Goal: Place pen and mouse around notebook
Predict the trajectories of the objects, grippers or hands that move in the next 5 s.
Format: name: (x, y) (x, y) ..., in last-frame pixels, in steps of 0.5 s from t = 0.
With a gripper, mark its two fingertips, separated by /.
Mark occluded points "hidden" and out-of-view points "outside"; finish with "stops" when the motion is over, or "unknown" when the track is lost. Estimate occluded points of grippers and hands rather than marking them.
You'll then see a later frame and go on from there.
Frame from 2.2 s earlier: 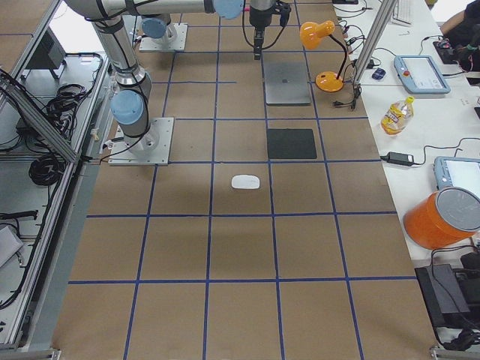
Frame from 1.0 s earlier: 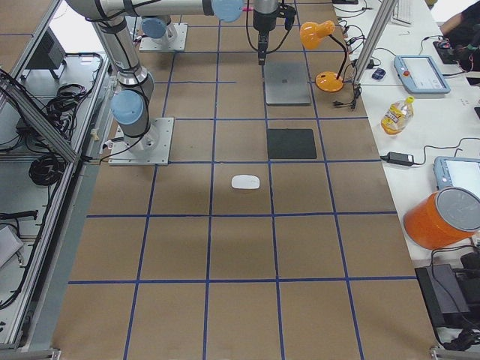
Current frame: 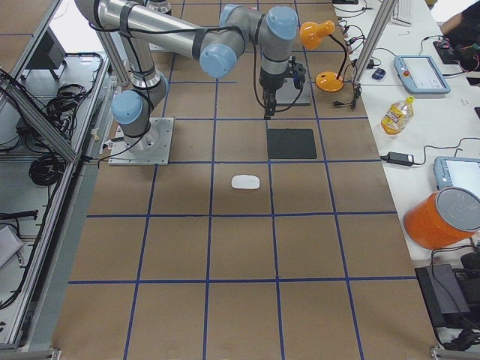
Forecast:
white computer mouse: (245, 182) (245, 182) (245, 182) (245, 182) (248, 182) (255, 180) (265, 172) (276, 158) (288, 144) (293, 137) (294, 138)
pink pen: hidden hidden (245, 10) (245, 10) (245, 10) (246, 9) (248, 12) (251, 18) (255, 23) (254, 35) (247, 54)
robot's left gripper: outside outside outside/(252, 6) (247, 7)/(252, 14) (246, 11)/(249, 16) (247, 13)/(248, 16) (248, 13)/(249, 15) (253, 12)/(254, 13) (259, 21)/(259, 23) (258, 37)/(260, 39) (249, 58)/(252, 59)
robot's right gripper: (266, 102)/(267, 121) (256, 149)/(257, 169) (251, 169)/(253, 188) (249, 173)/(251, 192) (249, 176)/(251, 191) (254, 179)/(256, 191) (275, 163)/(277, 175) (301, 141)/(302, 152) (300, 134)/(300, 144) (298, 133)/(298, 145) (299, 119)/(300, 135)

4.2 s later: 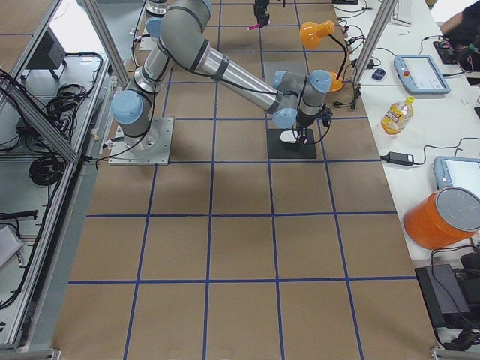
pink pen: (257, 26) (250, 45) (244, 63) (240, 77) stops
robot's left gripper: (259, 28)/(261, 30) (255, 47)/(258, 48) (243, 68)/(247, 69) (239, 78)/(243, 78) (238, 79)/(243, 80) (236, 74)/(250, 77) (247, 45)/(261, 50) (248, 3)/(257, 11) outside outside outside
robot's right gripper: (298, 134)/(298, 144) (299, 129)/(300, 144) (293, 99)/(294, 115) (269, 55)/(267, 69) (254, 42)/(251, 57) (253, 39)/(250, 54) (254, 39)/(251, 54) (254, 39)/(251, 54) (253, 40)/(251, 55) (254, 40)/(251, 55) (256, 41)/(255, 56)

